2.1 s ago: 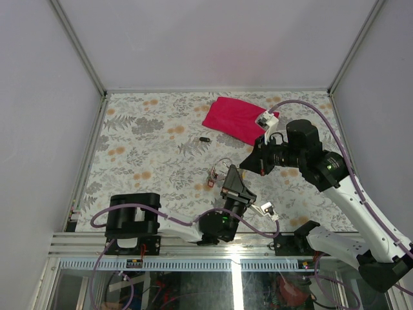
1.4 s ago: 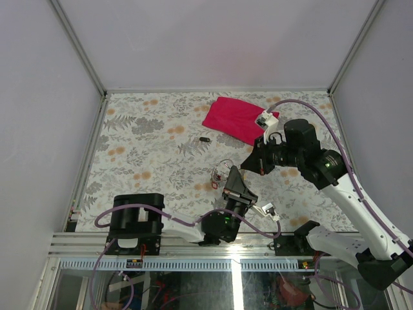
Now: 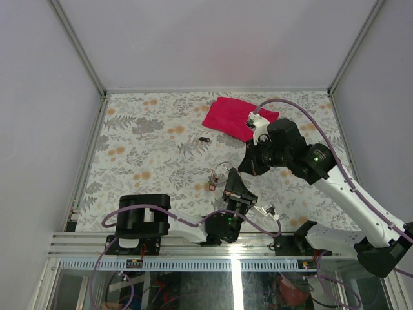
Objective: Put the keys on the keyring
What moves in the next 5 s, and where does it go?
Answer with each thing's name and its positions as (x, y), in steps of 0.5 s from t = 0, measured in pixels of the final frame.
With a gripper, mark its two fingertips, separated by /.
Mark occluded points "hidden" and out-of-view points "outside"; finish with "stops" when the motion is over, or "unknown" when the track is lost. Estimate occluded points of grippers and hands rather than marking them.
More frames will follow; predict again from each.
key with yellow tag: (240, 174) (240, 174) (241, 174) (240, 174) (241, 174) (239, 175) (240, 176) (244, 176) (246, 173) (251, 170) (256, 168)
robot's right gripper: (240, 168)/(240, 168) (240, 167)/(240, 167) (243, 167)/(243, 167) (241, 168)/(241, 168) (242, 167)/(242, 167) (234, 167)/(234, 167) (234, 166)/(234, 166) (242, 168)/(242, 168) (250, 171)/(250, 171) (255, 166)/(255, 166) (259, 162)/(259, 162)

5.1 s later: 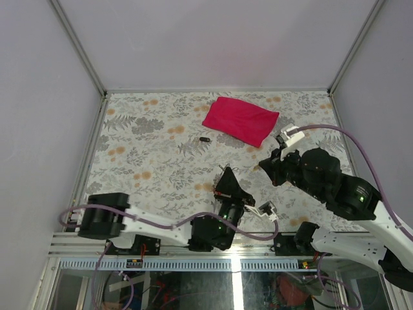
large metal keyring with tagged keys: (225, 174) (225, 174) (224, 191) (226, 196) (224, 191) (224, 188) (227, 189) (229, 189) (226, 190) (222, 190) (219, 195)
key with yellow tag: (257, 167) (253, 168) hidden hidden hidden (246, 203) stops
robot's left gripper: (230, 167)/(231, 168) (230, 166)/(231, 169) (227, 178)/(229, 180) (229, 181)/(230, 183) (228, 178)/(229, 180) (226, 173)/(227, 176) (229, 174)/(230, 177) (232, 175)/(233, 177) (233, 175)/(234, 178) (233, 178)/(234, 181) (227, 180)/(228, 182)
robot's right gripper: (260, 162)/(260, 162) (255, 161)/(255, 161) (248, 190)/(248, 190) (247, 190)/(254, 189) (252, 154)/(260, 150) (239, 163)/(243, 160) (236, 170)/(239, 168) (235, 171)/(236, 169) (234, 173)/(234, 172) (244, 169)/(247, 162) (252, 176)/(255, 165)

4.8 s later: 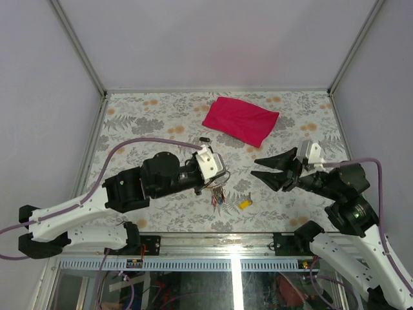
large metal keyring with tagged keys: (218, 187) (221, 207) (219, 196) (219, 199) (218, 203) (221, 202) (223, 202) (223, 194) (222, 184) (220, 181) (227, 178)
robot's left gripper: (225, 171)/(226, 173) (229, 190)/(229, 193) (227, 193)/(227, 196) (227, 194)/(226, 197) (226, 195)/(226, 197) (226, 195)/(226, 198) (218, 180)/(219, 191) (203, 159)/(210, 172) (190, 147)/(202, 163) (213, 157)/(223, 177) (217, 158)/(226, 175)
robot's right gripper: (251, 170)/(254, 160) (248, 182)/(249, 170) (235, 192)/(232, 181) (232, 194)/(229, 187) (228, 195)/(227, 192) (226, 193)/(226, 193) (229, 192)/(229, 192) (223, 187)/(223, 187) (225, 175)/(225, 175) (234, 162)/(234, 162) (237, 167)/(237, 167)

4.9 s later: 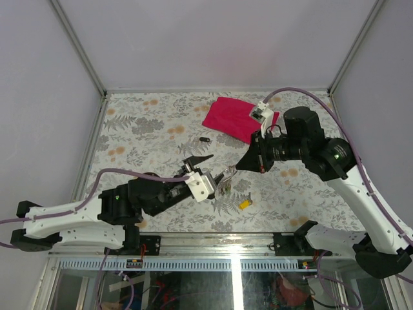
large metal keyring with tagged keys: (226, 179) (234, 174) (237, 173) (236, 174) stops
robot's left gripper: (215, 157)/(224, 175) (227, 160)/(235, 177) (233, 162)/(239, 175) (238, 164)/(242, 173) (241, 164)/(244, 170) (243, 165)/(244, 167) (242, 163)/(243, 166) (241, 163)/(242, 166) (241, 163)/(242, 166) (238, 159)/(241, 166) (237, 158)/(240, 163)
robot's right gripper: (237, 166)/(237, 166) (241, 167)/(241, 167) (244, 166)/(244, 166) (244, 166)/(244, 166) (244, 166)/(244, 166) (244, 167)/(244, 167) (243, 168)/(245, 165) (246, 165)/(249, 160) (244, 164)/(244, 163) stops

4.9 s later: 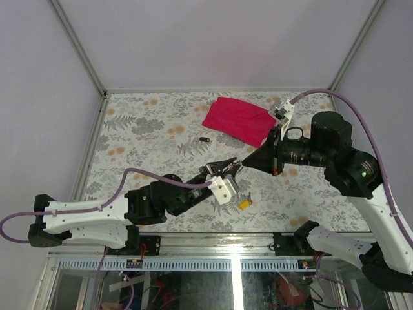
large metal keyring with tagged keys: (233, 173) (234, 174) (231, 175) (228, 174) (224, 173) (221, 172) stops
key with yellow tag: (246, 203) (246, 203) (246, 203) (246, 203) (246, 203) (246, 203) (246, 203) (246, 203) (245, 198) (246, 188) (245, 191)
robot's left gripper: (237, 158)/(240, 163) (238, 160)/(239, 162) (236, 162)/(237, 164) (234, 155)/(235, 157) (227, 152)/(228, 154) (224, 154)/(225, 156) (224, 155)/(225, 156) stops
robot's right gripper: (243, 161)/(243, 161) (242, 160)/(242, 160) (240, 163)/(240, 163) (249, 158)/(253, 153) (249, 181)/(254, 179) (251, 200)/(258, 199) (249, 200)/(255, 200) (249, 201)/(252, 201) (251, 200)/(251, 200) (250, 183)/(250, 183) (246, 188)/(246, 188)

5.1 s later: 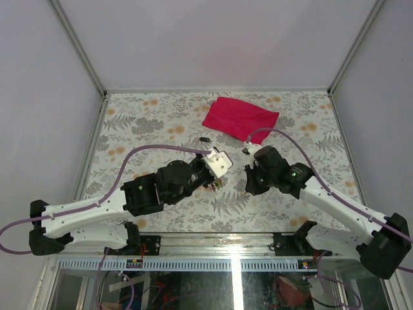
key with yellow tag: (245, 192) (243, 189) (241, 186) (240, 182) (241, 172) (234, 167) (231, 165) (230, 165) (230, 164) (230, 162) (232, 161)
robot's right gripper: (247, 189)/(247, 189) (243, 199)/(243, 199) (240, 200)/(240, 200) (242, 176)/(242, 176) (241, 167)/(241, 167) (234, 161)/(234, 161) (232, 161)/(232, 161) (231, 161)/(231, 161) (231, 159)/(231, 159) (231, 157)/(231, 157) (233, 155)/(233, 155)

